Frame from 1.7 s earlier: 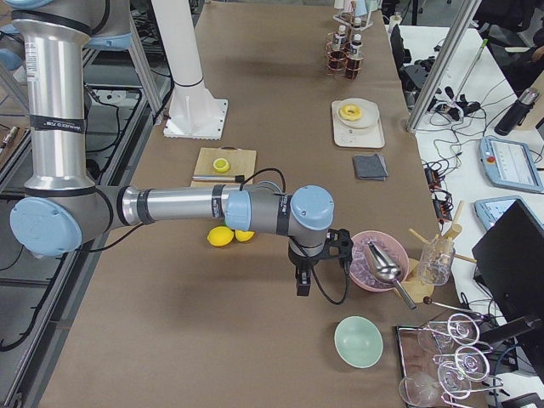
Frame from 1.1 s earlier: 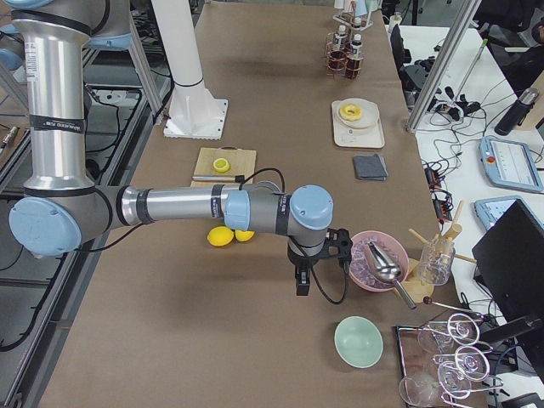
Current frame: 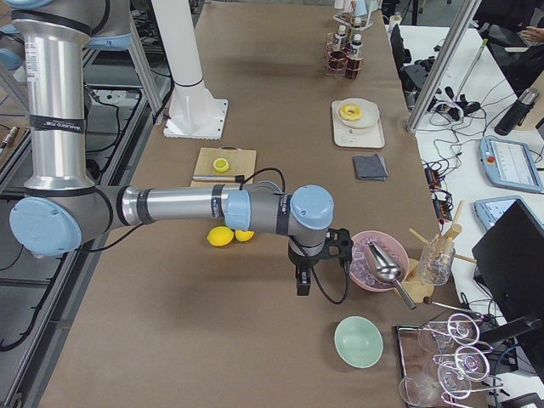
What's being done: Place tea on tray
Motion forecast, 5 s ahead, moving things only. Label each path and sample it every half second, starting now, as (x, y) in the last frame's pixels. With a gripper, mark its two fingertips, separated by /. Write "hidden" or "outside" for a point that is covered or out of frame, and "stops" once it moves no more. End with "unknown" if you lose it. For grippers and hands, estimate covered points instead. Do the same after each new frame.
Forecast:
robot's left gripper: outside outside outside outside outside outside (325, 5)/(323, 13) (334, 15)/(333, 24) (338, 20)/(337, 28) (343, 24)/(342, 32) (344, 27)/(343, 35)

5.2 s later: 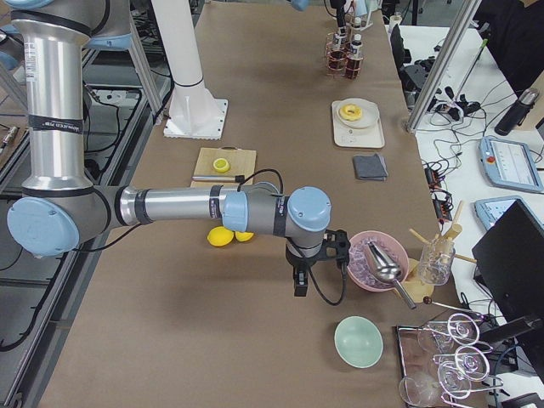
tea bottle with white cap: (337, 52) (337, 52) (340, 43) (342, 33) (344, 23) (337, 10) (326, 27) (314, 54) (304, 76) (296, 91) (291, 102)
robot's left gripper: (344, 27)/(343, 35) (342, 26)/(341, 33) (342, 28)/(341, 33) (343, 27)/(343, 30) (350, 1)/(349, 4) outside (332, 1)/(332, 3) (319, 27)/(319, 30) (304, 57)/(304, 60) (295, 76)/(294, 80) (291, 80)/(290, 85)

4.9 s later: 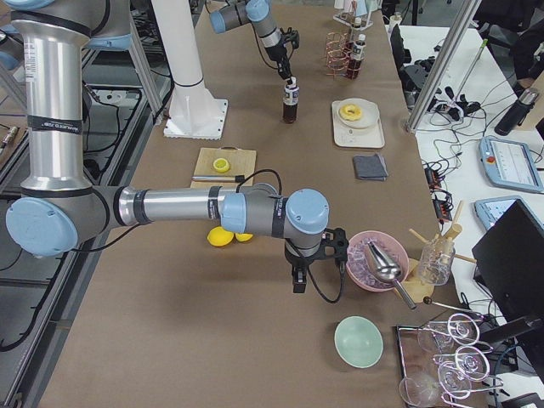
robot's left gripper: (291, 80)/(291, 84) (289, 80)/(289, 86) (290, 70)/(287, 82) (306, 50)/(300, 62) (310, 30)/(307, 43) (308, 10)/(308, 24) outside/(302, 1) outside stops
robot's right gripper: (297, 254)/(298, 285) (298, 252)/(298, 283) (303, 246)/(304, 277) (313, 216)/(313, 246) (320, 171)/(322, 197) (318, 124)/(322, 144) (298, 88)/(301, 104) (288, 77)/(290, 91) (284, 71)/(286, 84) (288, 70)/(291, 83) (291, 74)/(294, 86)

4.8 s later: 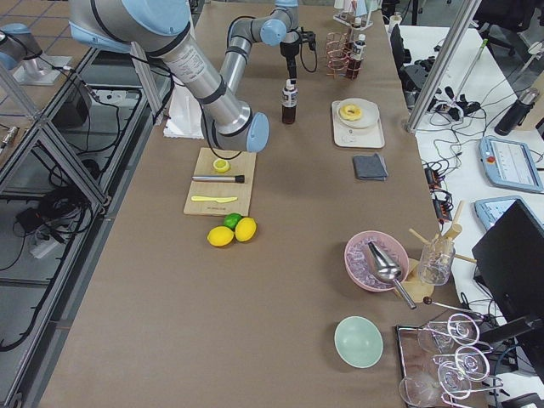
tea bottle with white cap: (289, 103) (289, 103) (289, 103) (297, 98) (306, 93) (327, 97) (352, 105) (362, 112) (365, 119) stops
robot's right gripper: (291, 71)/(293, 84) (291, 75)/(293, 88) (291, 80)/(291, 87) (290, 79)/(291, 84) (304, 71)/(304, 77) (337, 67)/(338, 72) (363, 81)/(365, 87) (372, 90)/(373, 95) (375, 97)/(376, 102) (371, 102)/(373, 108) (370, 92)/(373, 105)

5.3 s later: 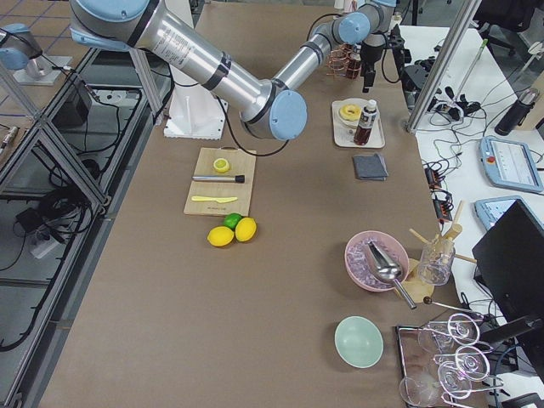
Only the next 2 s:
robot's right gripper: (363, 78)/(365, 93) (335, 109)/(340, 126) (315, 190)/(325, 211) (311, 238)/(318, 264) (307, 252)/(314, 281)

